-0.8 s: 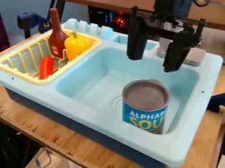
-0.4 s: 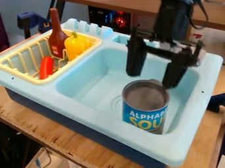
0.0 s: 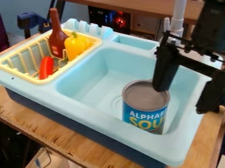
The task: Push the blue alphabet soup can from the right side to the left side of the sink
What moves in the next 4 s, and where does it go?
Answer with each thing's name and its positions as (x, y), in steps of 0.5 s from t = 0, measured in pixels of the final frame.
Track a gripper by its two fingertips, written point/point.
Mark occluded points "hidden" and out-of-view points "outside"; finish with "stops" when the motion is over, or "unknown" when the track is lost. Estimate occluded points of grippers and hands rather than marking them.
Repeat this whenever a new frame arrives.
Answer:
blue alphabet soup can: (145, 108) (145, 108) (145, 108) (145, 108) (128, 99) (105, 89) (88, 82) (88, 84) (88, 84)
black robot gripper: (161, 90)/(203, 112) (186, 104)/(221, 125) (194, 108)/(224, 129) (181, 108)/(222, 129) (153, 101)/(191, 119) (124, 92)/(154, 105) (104, 81)/(131, 90) (106, 80)/(134, 88) (108, 59)/(141, 67)

